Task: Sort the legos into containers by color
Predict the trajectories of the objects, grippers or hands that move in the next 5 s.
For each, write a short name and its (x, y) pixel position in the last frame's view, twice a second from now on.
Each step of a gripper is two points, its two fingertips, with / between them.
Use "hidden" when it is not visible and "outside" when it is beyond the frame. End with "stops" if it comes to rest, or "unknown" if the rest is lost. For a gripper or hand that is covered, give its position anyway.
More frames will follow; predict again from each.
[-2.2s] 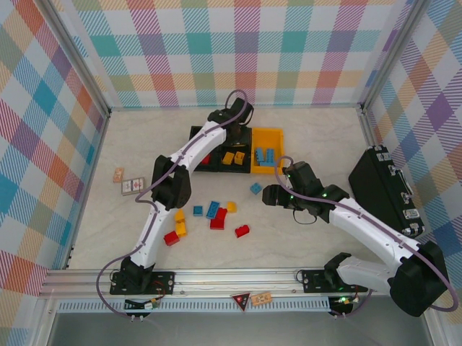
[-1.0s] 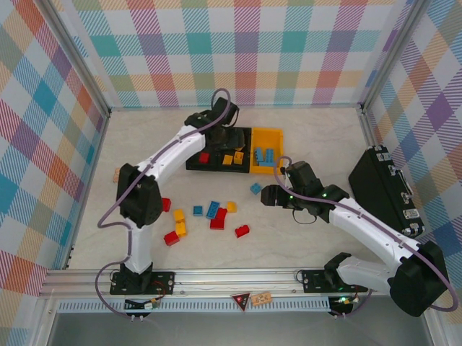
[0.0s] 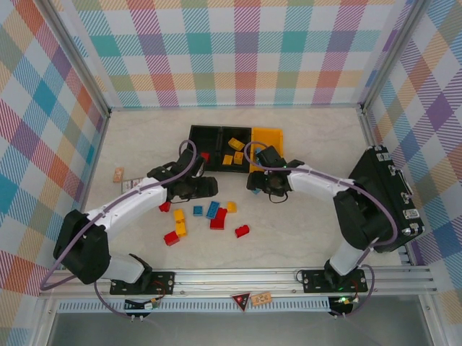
small blue brick: (256, 188) (256, 189) (256, 195) (252, 206) (249, 216) (248, 223) hidden hidden hidden hidden hidden
robot's left gripper: (196, 191)/(213, 189) (194, 193)/(211, 191) (195, 194)/(212, 192) (196, 194)/(213, 192) (193, 198)/(210, 195) (192, 200)/(208, 197) (192, 201)/(208, 198) (193, 202)/(210, 198) (194, 201)/(211, 197) (194, 200)/(211, 196) (189, 200)/(206, 196)
robot's right gripper: (252, 185)/(270, 189) (249, 182)/(264, 186) (258, 188)/(265, 190) (253, 188)/(268, 191) (240, 210)/(258, 209) (244, 223)/(259, 220) (254, 217)/(262, 215) (261, 167)/(269, 166) (260, 147)/(268, 147) (260, 144)/(272, 143) (262, 148)/(277, 148)

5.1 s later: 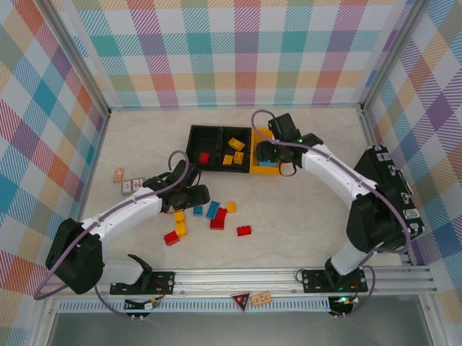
square red brick: hidden hidden hidden (171, 201) (181, 176) (195, 159) hidden (207, 154) (210, 155) stops
robot's left gripper: (186, 201)/(203, 197) (159, 200)/(177, 193) (155, 203)/(174, 197) (165, 202)/(172, 200) (174, 176)/(180, 173) (194, 152)/(200, 150) (199, 154)/(209, 151) (200, 152)/(211, 148) (199, 152)/(212, 147) (207, 153)/(219, 148) (203, 153)/(215, 148)
robot's right gripper: (261, 153)/(276, 153) (247, 185)/(261, 183) (239, 199)/(251, 196) (234, 201)/(246, 198) stops

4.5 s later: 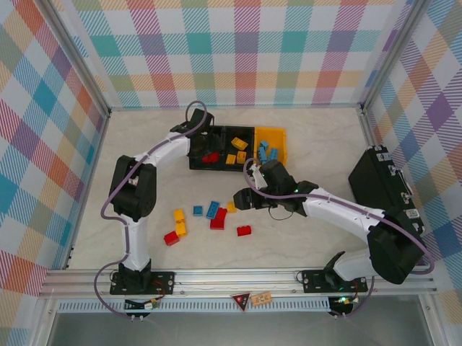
robot's left gripper: (207, 152)/(219, 148) (202, 153)/(214, 148) (182, 181)/(195, 176) (164, 220)/(180, 213) (158, 232)/(176, 224) (172, 218)/(186, 213) (178, 213)/(186, 211) (198, 185)/(205, 184) (230, 162)/(237, 161) (233, 150)/(240, 150) (228, 152)/(240, 152)
robot's right gripper: (234, 202)/(247, 200) (234, 202)/(247, 200) (234, 202)/(247, 200) (233, 205)/(246, 202) (232, 205)/(245, 202) (233, 204)/(246, 201) (235, 203)/(247, 201) (249, 196)/(263, 195) (272, 191)/(287, 195) stops

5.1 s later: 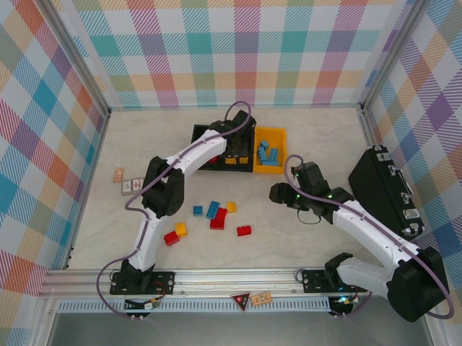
small yellow brick: (181, 229) (181, 229) (181, 229) (181, 229) (183, 229) (190, 223) (210, 195) (229, 166) (243, 149) (240, 150) (239, 151)
robot's left gripper: (228, 152)/(240, 152) (215, 157)/(230, 157) (182, 199)/(199, 198) (168, 225)/(189, 222) (175, 229)/(192, 227) (183, 225)/(191, 224) (197, 191)/(205, 191) (224, 162)/(231, 161) (239, 146)/(246, 146) (235, 142)/(246, 141) (229, 147)/(242, 146)
robot's right gripper: (272, 194)/(287, 198) (264, 194)/(278, 197) (254, 198)/(266, 199) (251, 200)/(264, 200) (251, 201)/(263, 201) (250, 200)/(263, 200) (251, 201)/(264, 201) (265, 194)/(279, 196) (269, 186)/(284, 189) (269, 186)/(284, 189) (264, 188)/(278, 190)

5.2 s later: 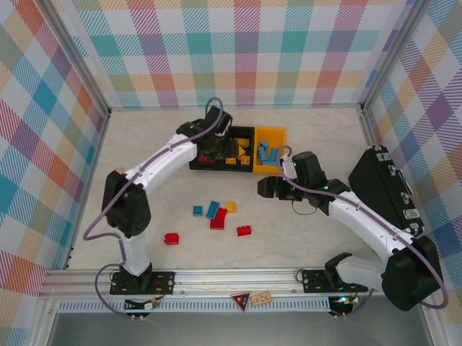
square red brick: (171, 239) (171, 239) (171, 239) (172, 237) (179, 227) hidden (204, 161) hidden hidden hidden hidden
robot's left gripper: (220, 153)/(234, 152) (182, 194)/(199, 192) (161, 225)/(182, 220) (163, 240)/(183, 236) (173, 228)/(184, 226) (189, 186)/(200, 184) (199, 156)/(209, 154) (206, 145)/(215, 143) (201, 142)/(214, 139) (200, 148)/(214, 145) (207, 166)/(221, 165)
robot's right gripper: (257, 189)/(270, 190) (246, 200)/(258, 198) (243, 205)/(254, 202) (242, 208)/(252, 205) (242, 208)/(252, 206) (244, 202)/(257, 201) (242, 184)/(256, 183) (241, 174)/(256, 174) (242, 174)/(257, 175) (246, 179)/(261, 179) (251, 188)/(267, 188)

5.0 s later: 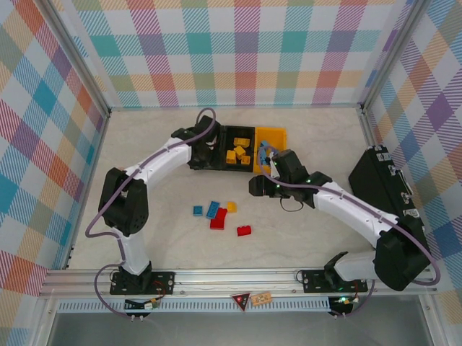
small yellow brick: (231, 207) (231, 207) (231, 207) (232, 202) (237, 179) (242, 156) (245, 145) stops
robot's left gripper: (207, 166)/(221, 165) (220, 199)/(235, 200) (226, 206)/(240, 207) (229, 207)/(237, 208) (234, 196)/(241, 197) (233, 154)/(239, 154) (237, 140)/(244, 139) (238, 143)/(249, 141) (228, 146)/(241, 144) (204, 174)/(218, 173) (188, 201)/(202, 198)
robot's right gripper: (251, 188)/(267, 188) (260, 198)/(276, 198) (263, 207)/(279, 208) (263, 207)/(278, 208) (264, 205)/(280, 206) (263, 193)/(279, 195) (259, 181)/(274, 183) (261, 180)/(277, 182) (261, 182)/(276, 184) (253, 191)/(267, 190) (240, 205)/(253, 202)

